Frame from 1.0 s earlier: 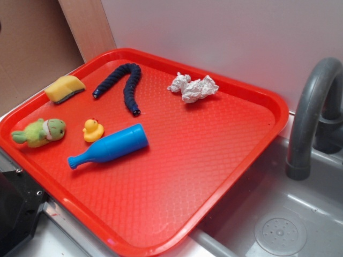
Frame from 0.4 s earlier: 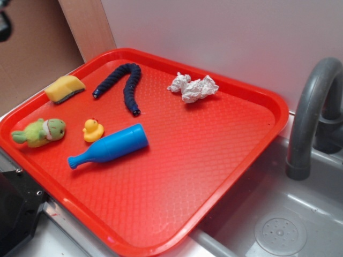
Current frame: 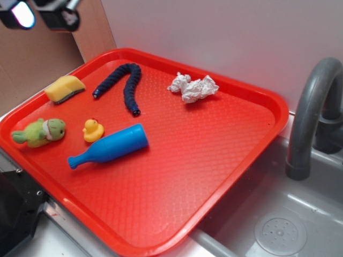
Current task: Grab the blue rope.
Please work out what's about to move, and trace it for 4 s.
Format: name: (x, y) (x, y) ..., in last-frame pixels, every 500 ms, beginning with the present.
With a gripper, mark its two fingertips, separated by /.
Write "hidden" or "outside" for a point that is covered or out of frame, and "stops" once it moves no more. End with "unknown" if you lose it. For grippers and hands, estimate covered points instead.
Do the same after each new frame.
dark blue rope: (123, 84) (123, 84) (123, 84) (123, 84) (123, 85) (123, 87) (124, 95) (117, 59) (87, 26)
black robot gripper: (21, 26)/(61, 28) (56, 49)/(95, 50) (90, 72)/(129, 71) (108, 84)/(142, 83) (116, 89)/(141, 89) (122, 93)/(140, 95) (120, 98)/(135, 105) (100, 50)/(115, 58) (68, 15)/(82, 24)

